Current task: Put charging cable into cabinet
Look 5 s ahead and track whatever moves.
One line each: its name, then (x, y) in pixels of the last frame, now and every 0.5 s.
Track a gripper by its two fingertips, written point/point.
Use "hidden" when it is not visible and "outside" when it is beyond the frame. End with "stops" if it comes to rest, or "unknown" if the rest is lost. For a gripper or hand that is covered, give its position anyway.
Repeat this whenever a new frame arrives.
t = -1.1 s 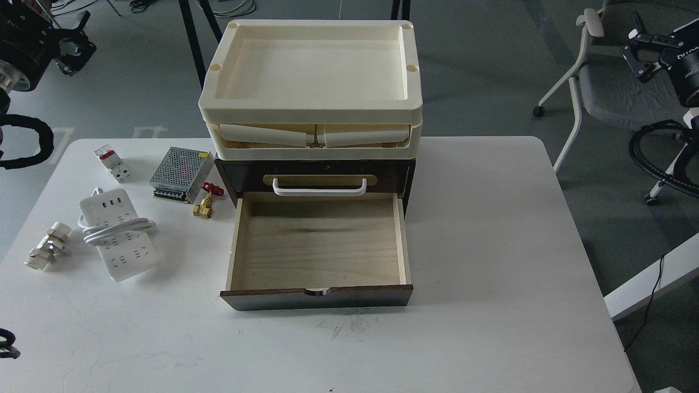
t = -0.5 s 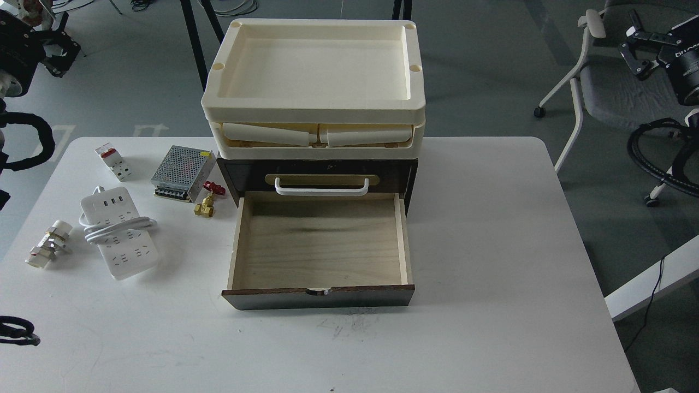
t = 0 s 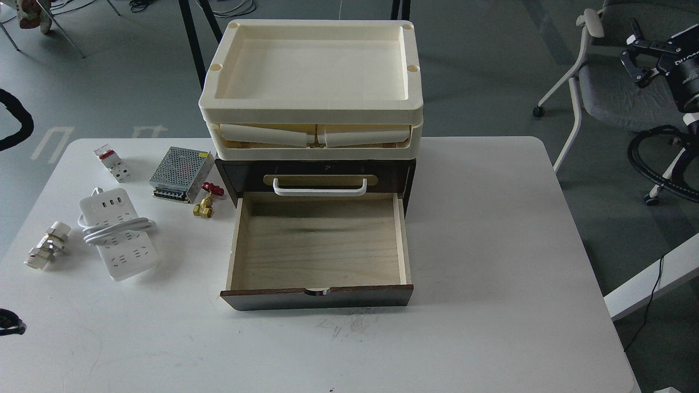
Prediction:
white power strip with coiled cable: (118, 234) (118, 234) (118, 234) (118, 234) (118, 234) (118, 234) (118, 234) (118, 234) (119, 234) (117, 228) (130, 214)
robot's left gripper: outside outside outside (117, 179)/(75, 152) (87, 239)/(50, 208) (134, 239)/(100, 213) (128, 246)/(96, 221) (130, 241)/(108, 224) (124, 238)/(105, 224) (115, 233)/(115, 233) (86, 207)/(86, 207)
robot's right gripper: outside/(643, 12) outside/(643, 16) outside/(646, 37) outside/(647, 47) outside/(642, 56) outside/(644, 59) outside/(645, 62) stops

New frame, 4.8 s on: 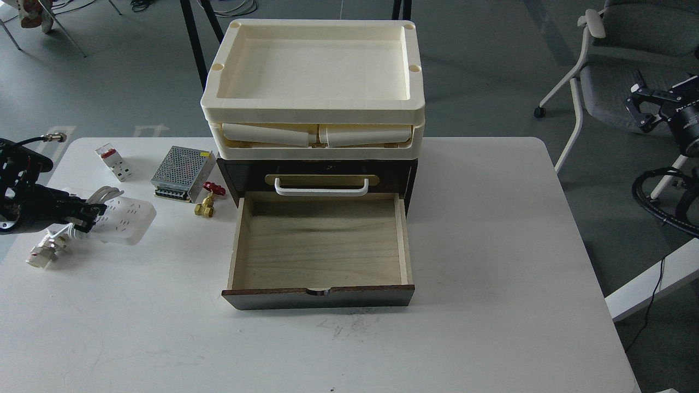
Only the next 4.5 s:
white power strip with coiled cable: (111, 217) (168, 207) (225, 205) (271, 215) (286, 224) (295, 229) (310, 237) (338, 252) (347, 258) (347, 258)
robot's left gripper: (94, 215)/(94, 215) (135, 199)/(135, 199) (205, 199)/(205, 199) (263, 216)/(263, 216) (266, 211)/(266, 211) (277, 220)/(277, 220) (295, 231)/(292, 235) (317, 239)/(306, 254) (290, 222)/(280, 246) (93, 125)/(111, 166)
robot's right gripper: outside/(646, 65) outside/(646, 70) outside/(653, 75) outside/(651, 79) outside/(653, 81) outside/(653, 88) outside/(654, 92) outside/(655, 98) outside/(657, 100) outside/(663, 72)

